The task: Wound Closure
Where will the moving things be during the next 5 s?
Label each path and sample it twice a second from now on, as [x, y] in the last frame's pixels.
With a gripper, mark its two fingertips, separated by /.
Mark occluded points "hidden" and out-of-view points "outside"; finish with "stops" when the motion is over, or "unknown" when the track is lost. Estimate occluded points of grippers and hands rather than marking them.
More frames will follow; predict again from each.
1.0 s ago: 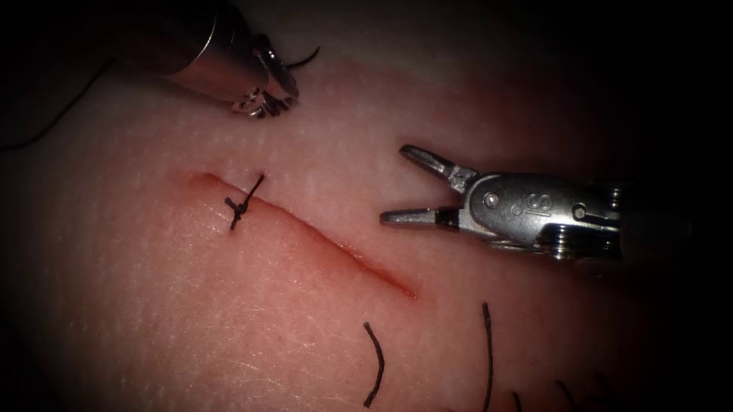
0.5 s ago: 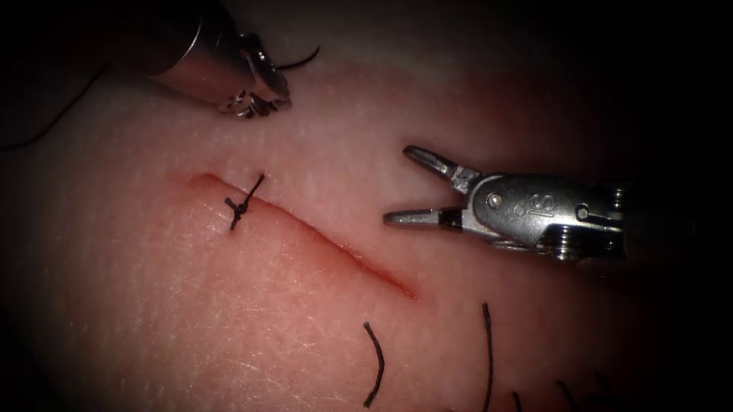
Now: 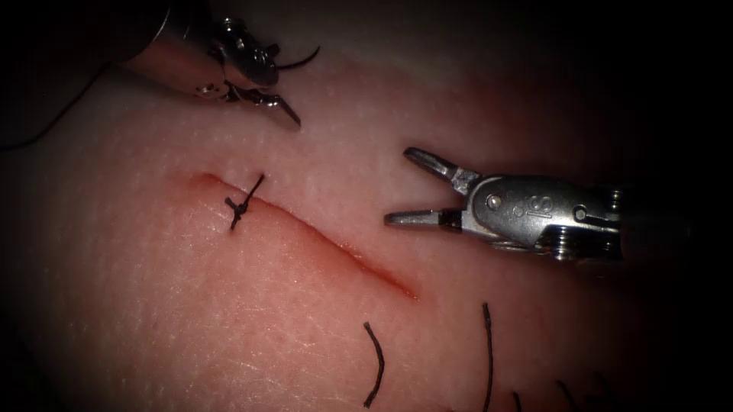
curved suture needle with black thread: [234, 48] [234, 48] [234, 48] [234, 48] [238, 55] [221, 50] [226, 61] [225, 73] [226, 95] [235, 141] [246, 192]
left gripper: [299, 125]/[277, 50] [298, 106]/[273, 18] [294, 100]/[274, 29] [292, 114]/[270, 46] [289, 110]/[277, 74] [267, 89]/[269, 82] [269, 103]/[270, 92] [259, 118]/[259, 101] [255, 142]/[257, 119] [259, 194]/[266, 170] [265, 254]/[277, 229]
right gripper: [405, 152]/[385, 219] [404, 154]/[385, 222] [405, 157]/[386, 225] [405, 159]/[386, 227] [407, 160]/[386, 228] [407, 160]/[386, 228] [408, 160]/[387, 228] [410, 154]/[389, 222] [421, 138]/[400, 204] [420, 112]/[406, 172] [417, 83]/[411, 137]

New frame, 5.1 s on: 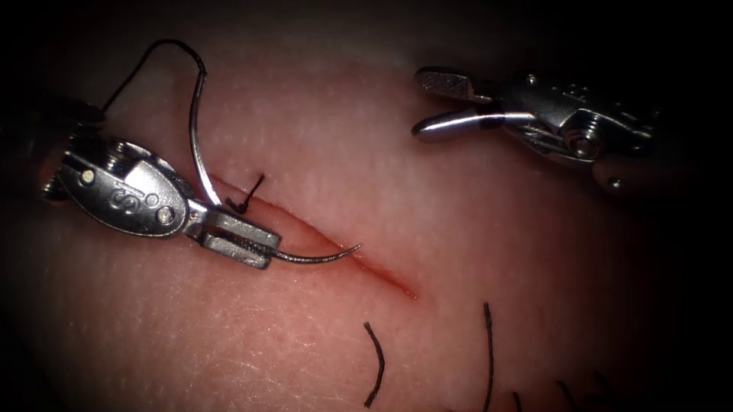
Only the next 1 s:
curved suture needle with black thread: [249, 203] [260, 206] [269, 197]
left gripper: [266, 265]/[279, 240] [277, 270]/[292, 244] [285, 262]/[300, 236]
right gripper: [417, 77]/[412, 130] [393, 87]/[402, 136] [360, 108]/[371, 158]

